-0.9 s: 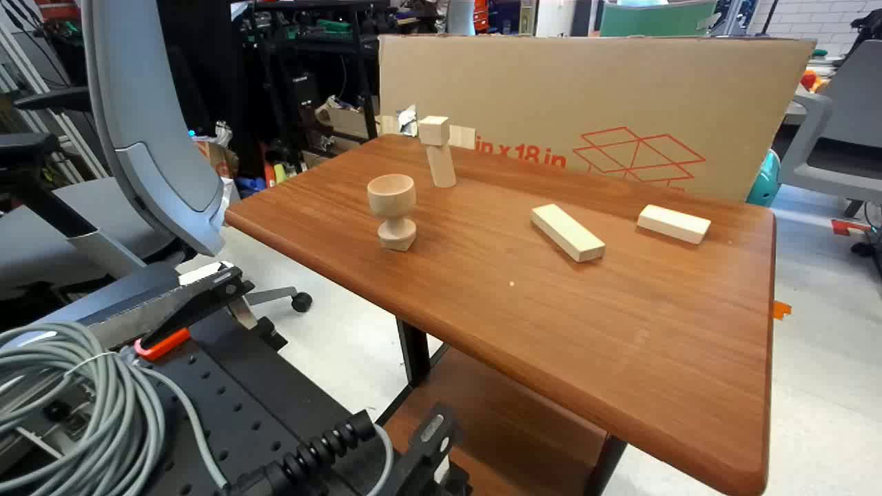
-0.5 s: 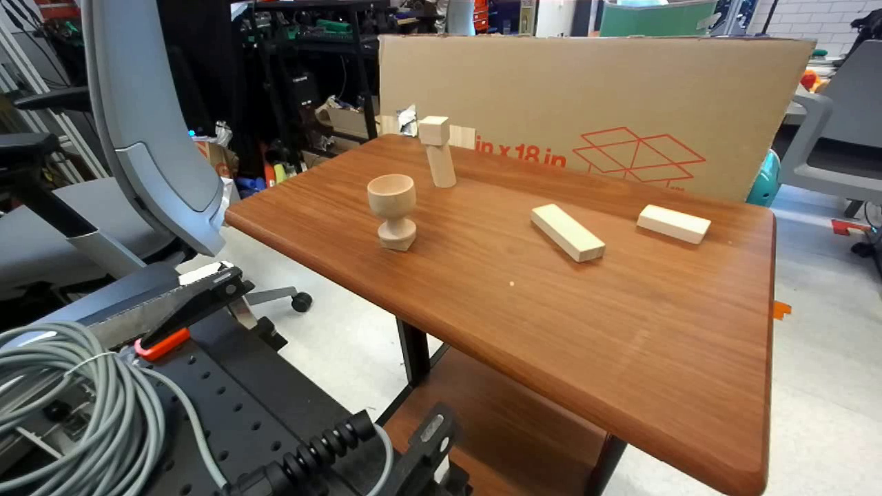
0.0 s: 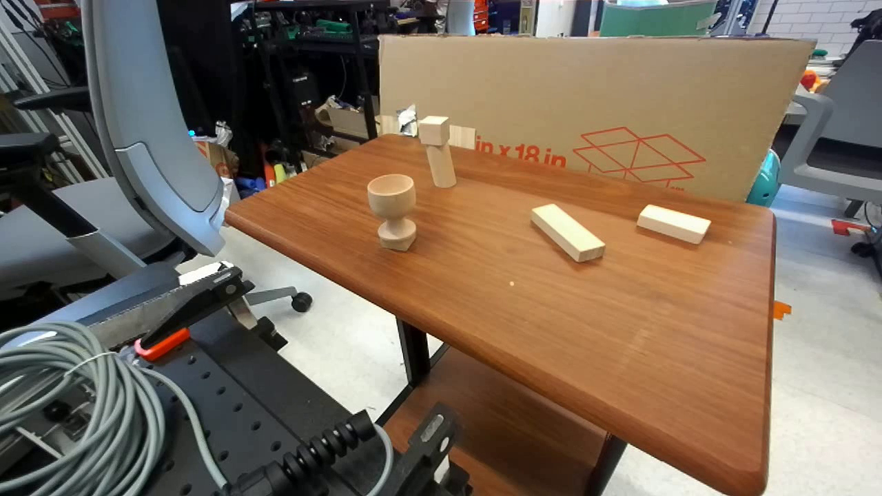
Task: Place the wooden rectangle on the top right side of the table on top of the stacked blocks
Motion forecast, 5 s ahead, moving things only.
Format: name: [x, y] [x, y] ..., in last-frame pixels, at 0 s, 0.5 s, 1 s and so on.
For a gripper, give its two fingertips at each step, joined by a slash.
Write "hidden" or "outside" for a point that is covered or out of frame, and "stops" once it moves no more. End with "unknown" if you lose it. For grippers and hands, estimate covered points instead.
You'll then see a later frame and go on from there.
gripper: outside outside outside [575, 59]/[469, 61] [711, 109]/[587, 101] [749, 158]/[626, 142] [734, 191]/[624, 173] [723, 201]/[623, 184] [715, 227]/[621, 208] [721, 233]/[627, 214] [715, 238]/[642, 222]

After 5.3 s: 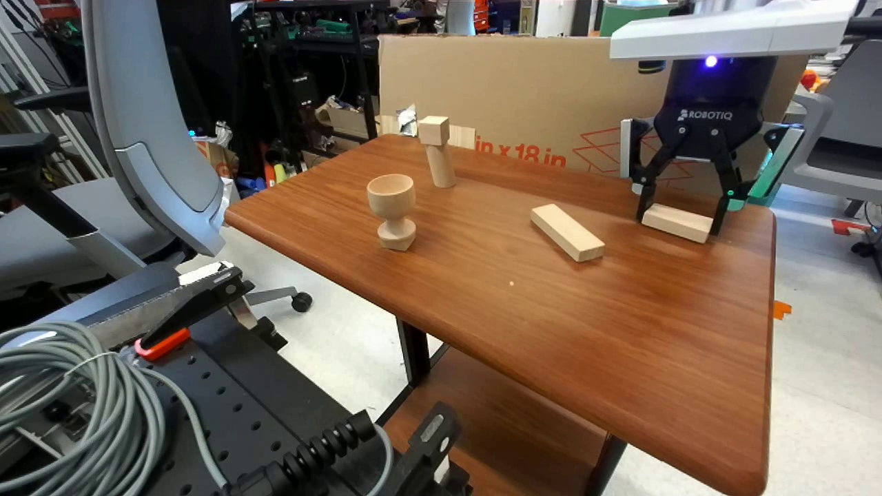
short rectangular wooden block: [677, 222] [642, 151] [539, 101] [489, 90] [448, 85] [445, 90] [445, 97] [440, 103] [435, 109] stops
gripper: [711, 235]/[646, 222] [680, 165]/[617, 157] [572, 102]/[519, 100] [494, 91]/[446, 89] [473, 86]/[427, 85] [467, 96]/[420, 98] [476, 100]/[431, 105] [467, 106]/[424, 112] [460, 107]/[417, 112] [455, 112]/[411, 118] [462, 95]/[402, 104]

